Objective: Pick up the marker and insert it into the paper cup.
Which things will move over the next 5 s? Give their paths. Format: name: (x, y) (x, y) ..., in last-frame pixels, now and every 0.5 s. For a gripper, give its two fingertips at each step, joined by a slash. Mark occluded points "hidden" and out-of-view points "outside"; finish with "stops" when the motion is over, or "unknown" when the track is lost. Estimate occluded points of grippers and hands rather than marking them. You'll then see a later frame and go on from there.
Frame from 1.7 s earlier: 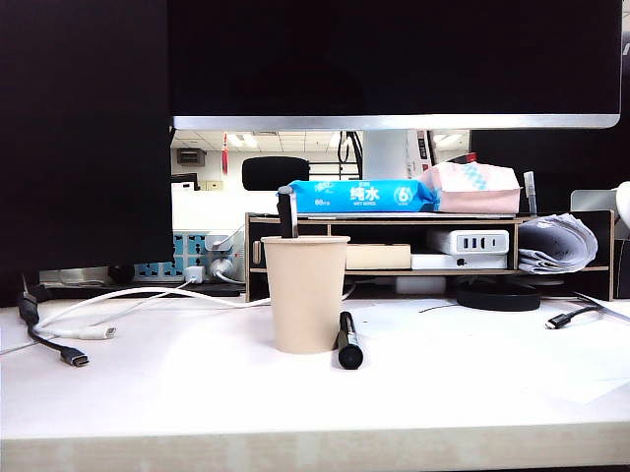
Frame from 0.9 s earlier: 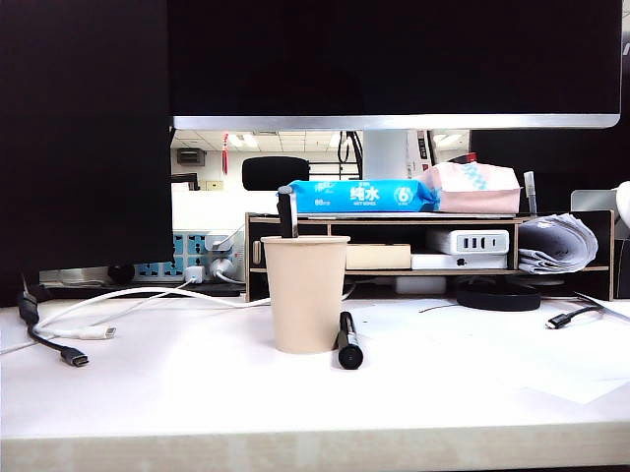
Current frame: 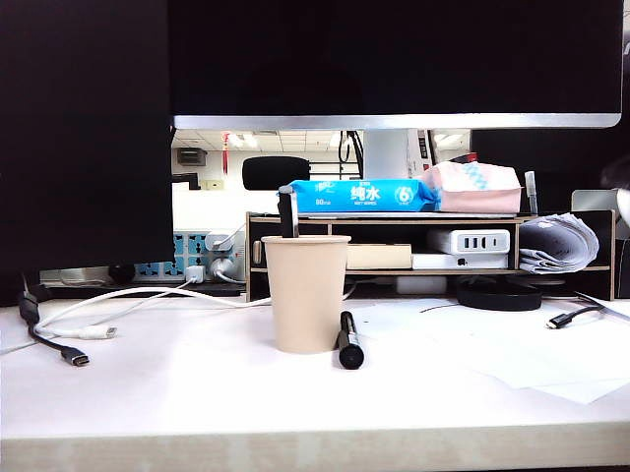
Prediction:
robot's left gripper: outside (6, 180)/(6, 180) stops
robot's right gripper: (616, 173)/(617, 175) (568, 217)/(569, 218) (384, 220)/(384, 221) (367, 246)/(368, 247) (356, 281)/(375, 292) (353, 296)/(372, 307) (338, 298)/(357, 310) (334, 306)/(358, 320) (324, 312)/(349, 326) (332, 319)/(346, 327) (335, 321)/(344, 326)

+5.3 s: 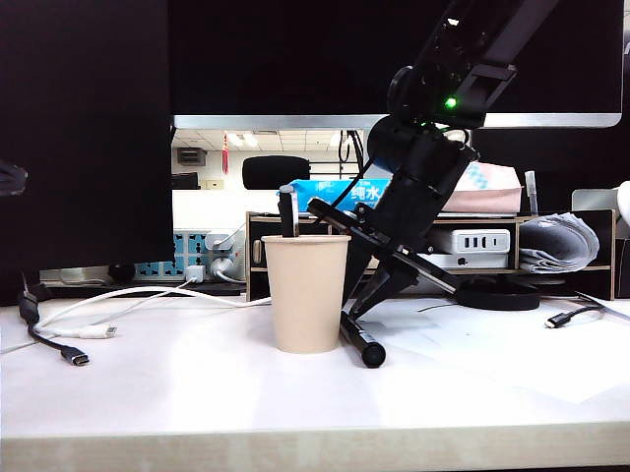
black marker: (360, 339) (386, 316) (397, 232) (407, 118) (349, 127) (324, 159) (314, 183) (321, 213) (323, 249) (315, 265) (315, 265)
robot's right gripper: (336, 321)/(344, 325) (361, 294)/(369, 298) (378, 215)/(385, 219) (384, 86)/(390, 91) (335, 78)/(341, 84) (328, 95)/(333, 101) (315, 122)/(321, 126) (318, 148)/(324, 151) (317, 154)/(330, 161) (320, 138)/(333, 146) (459, 3)/(460, 3)

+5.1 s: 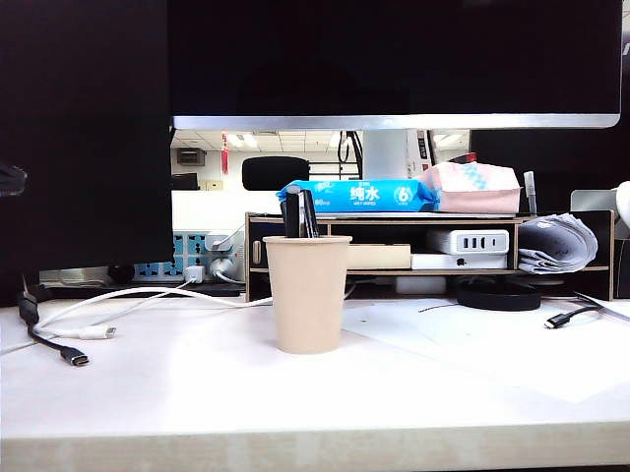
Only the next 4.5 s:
robot's left gripper: (5, 183)/(5, 183) (5, 184)/(5, 184) (5, 184)/(5, 184) (5, 184)/(5, 184) (5, 184)/(5, 184) (5, 184)/(5, 184) (5, 184)/(5, 184) outside outside outside

